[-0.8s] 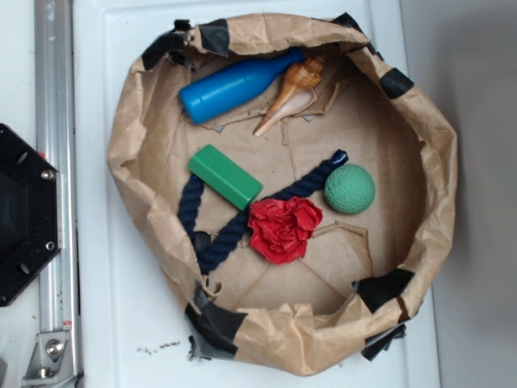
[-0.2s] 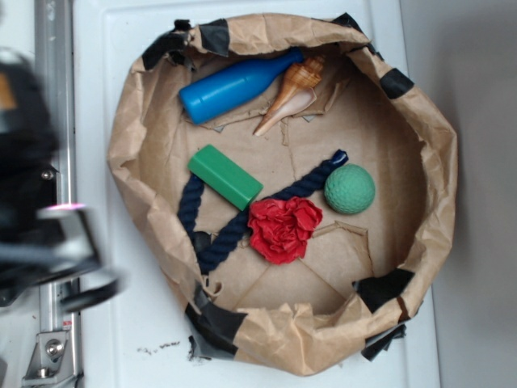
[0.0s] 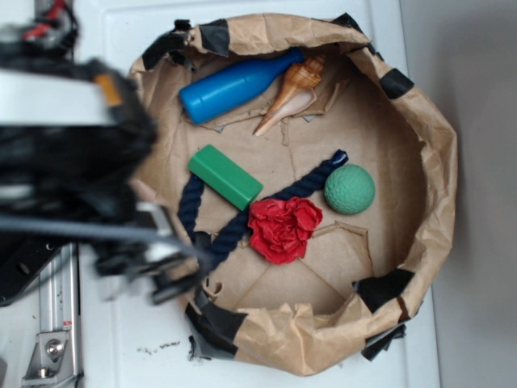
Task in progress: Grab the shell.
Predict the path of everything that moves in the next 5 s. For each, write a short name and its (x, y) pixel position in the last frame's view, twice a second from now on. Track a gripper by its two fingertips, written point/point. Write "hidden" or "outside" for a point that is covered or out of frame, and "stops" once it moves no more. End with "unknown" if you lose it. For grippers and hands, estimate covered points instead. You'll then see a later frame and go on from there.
orange spiral seashell: (292, 93) (292, 93) (292, 93) (292, 93) (293, 95) (296, 97) (301, 105) (306, 124) (310, 144) (312, 146) (313, 137)
blue plastic bottle: (236, 86) (236, 86) (236, 86) (236, 86) (236, 86) (242, 91) (250, 105) (250, 119) (246, 125) hidden hidden
red crumpled paper: (284, 229) (284, 229) (284, 229) (285, 229) (286, 229) (286, 229) (286, 229) (285, 234) (283, 242) (283, 247) (284, 248)
green dimpled ball: (350, 189) (350, 189) (349, 187) (352, 179) (349, 190) (345, 196) (341, 196) (340, 207) (340, 224) (340, 223) (342, 211)
black robot gripper: (109, 113)/(129, 198) (248, 94)/(281, 168) (290, 83)/(309, 157) (286, 65)/(301, 137) (273, 51)/(288, 119) (277, 51)/(289, 117) (292, 61)/(298, 127) (297, 74)/(298, 144) (297, 86)/(295, 161) (299, 89)/(296, 166) (302, 87)/(299, 162)

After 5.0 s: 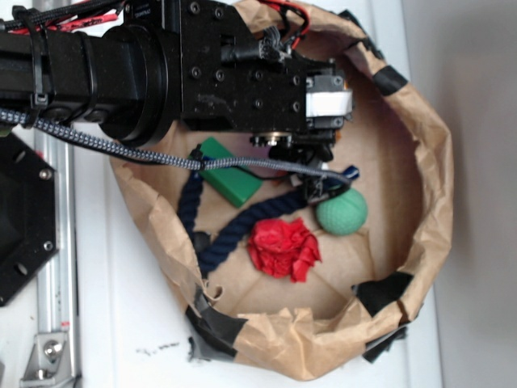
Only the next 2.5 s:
orange spiral seashell: (313, 137) (313, 137) (312, 140) (323, 148) (317, 151) (312, 154)
green dimpled ball: (342, 211) (348, 210) (368, 205) (380, 212) (374, 209) (370, 207)
black robot gripper: (302, 87)/(299, 162) (316, 84)/(315, 158) (338, 83)/(343, 155) (347, 91)/(360, 161) (334, 95)/(352, 159) (325, 99)/(346, 157)

